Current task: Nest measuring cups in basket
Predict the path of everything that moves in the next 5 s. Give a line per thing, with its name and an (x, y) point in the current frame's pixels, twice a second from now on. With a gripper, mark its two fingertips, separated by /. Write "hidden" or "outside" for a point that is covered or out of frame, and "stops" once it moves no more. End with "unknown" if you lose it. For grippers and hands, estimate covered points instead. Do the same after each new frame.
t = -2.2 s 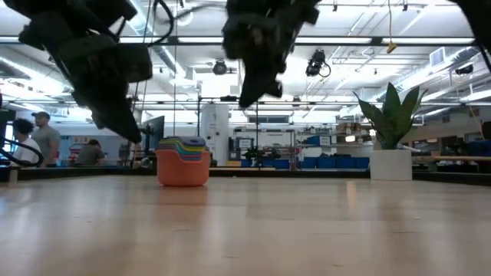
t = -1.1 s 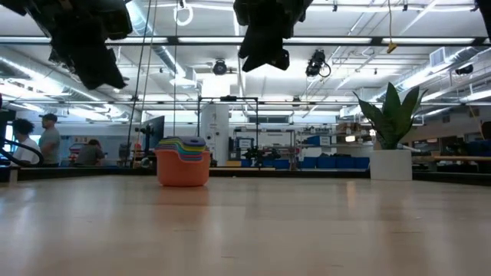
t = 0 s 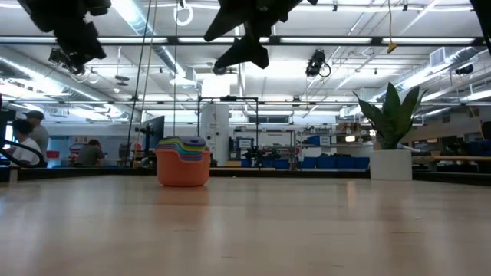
robot's left gripper: (104, 57)/(100, 48) (94, 59)/(89, 52) (85, 39)/(80, 30) (94, 35)/(88, 26) stops
robot's right gripper: (205, 40)/(215, 66) (205, 35)/(214, 63) (205, 35)/(215, 63) (204, 35)/(215, 63) (204, 36)/(215, 64) (205, 50)/(219, 72) (206, 40)/(219, 65) (205, 28)/(221, 54) (173, 53)/(191, 79) (160, 76)/(182, 106) (163, 84)/(186, 110)

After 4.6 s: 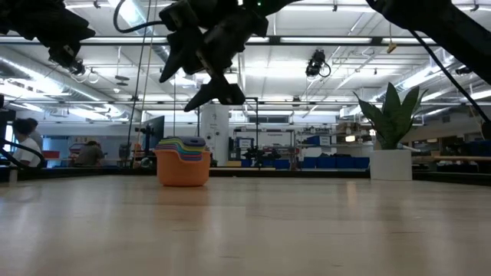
small nested purple and blue measuring cups: (187, 144) (187, 144) (187, 144) (187, 144) (187, 144) (187, 144) (187, 144) (187, 144) (187, 144) (186, 146) (171, 150)
robot's right gripper: (161, 80)/(184, 109) (162, 82)/(185, 109) (133, 52)/(156, 86) (137, 69)/(167, 97) (152, 47)/(185, 73) (160, 48)/(193, 75) (157, 43)/(189, 73) (162, 64)/(208, 96) (161, 95)/(214, 124) (149, 109)/(202, 137) (145, 131)/(202, 158)

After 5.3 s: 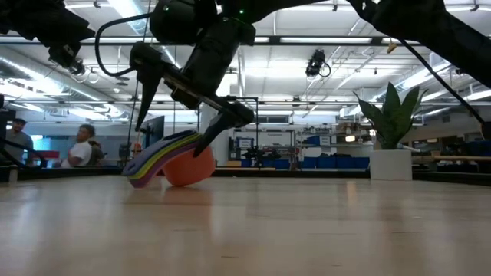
orange measuring cup with nested colorful cups: (178, 162) (186, 163) (186, 163) (186, 163) (186, 163) (186, 163) (186, 163) (191, 162) (193, 160) (193, 159) (196, 158)
small nested purple and blue measuring cups: (162, 152) (177, 143) (177, 143) (177, 143) (177, 143) (177, 143) (177, 143) (186, 144) stops
robot's right gripper: (138, 127)/(193, 156) (141, 122)/(195, 152) (146, 130)/(198, 153) (149, 140)/(199, 160) (152, 152)/(202, 171) (156, 153)/(205, 172) (161, 155)/(197, 169) (166, 157)/(189, 166) (163, 155)/(182, 164) stops

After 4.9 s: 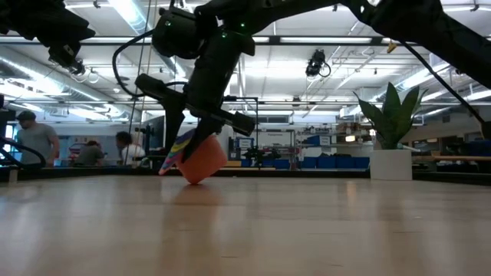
orange measuring cup with nested colorful cups: (196, 158) (196, 158) (197, 158) (198, 158) (198, 158) (199, 158) (201, 157) (193, 159) (186, 160) (181, 161) (181, 160)
small nested purple and blue measuring cups: (185, 143) (185, 143) (185, 143) (187, 143) (186, 142) (186, 141) (186, 140) (130, 155) (74, 169) (40, 178) (40, 178)
robot's right gripper: (166, 155)/(181, 161) (166, 155)/(181, 161) (168, 156)/(183, 162) (169, 156)/(184, 162) (167, 155)/(182, 162) (166, 155)/(180, 161) (166, 155)/(177, 160) (157, 150)/(173, 158) (152, 147)/(175, 159) (143, 139)/(167, 154) (158, 119)/(182, 132)

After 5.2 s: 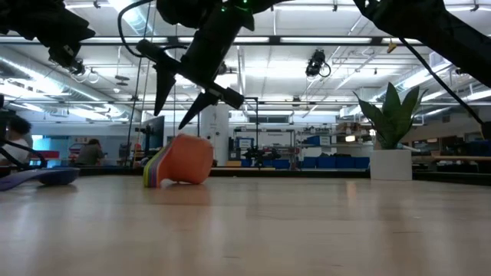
robot's left gripper: (94, 34)/(88, 25) (94, 34)/(88, 25) (94, 34)/(88, 25) (94, 34)/(88, 25) (94, 34)/(88, 25) (95, 22)/(89, 12) (77, 66)/(73, 57) (138, 106)/(142, 103) (164, 147)/(168, 146) (177, 167)/(180, 165) (177, 166)/(179, 163)
robot's right gripper: (156, 115)/(179, 128) (157, 112)/(176, 124) (155, 96)/(174, 110) (118, 53)/(131, 73) (124, 61)/(128, 67) (119, 52)/(122, 58) (153, 66)/(153, 67) (212, 99)/(212, 99) (232, 126)/(232, 126) (227, 155)/(227, 155) (211, 166)/(211, 166)

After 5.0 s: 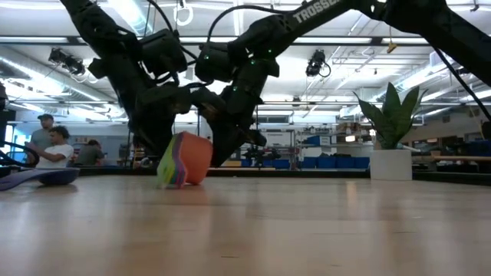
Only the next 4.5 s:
orange measuring cup with nested colorful cups: (186, 159) (171, 159) (157, 158) (155, 158) (161, 159) (168, 161) stops
robot's left gripper: (177, 166)/(179, 163) (175, 155)/(175, 149) (158, 144)/(158, 138) (154, 158)/(154, 154) (158, 155)/(157, 150) (170, 132)/(169, 127) (155, 97)/(155, 90) (97, 107)/(99, 104) (55, 133)/(59, 132) (63, 139)/(64, 138)
robot's right gripper: (211, 166)/(211, 166) (198, 177)/(198, 177) (187, 171)/(187, 171) (209, 185)/(209, 185) (228, 179)/(228, 179) (244, 154)/(244, 154) (259, 97)/(259, 97) (263, 63)/(264, 63) (262, 62)/(262, 62) (255, 58)/(255, 58)

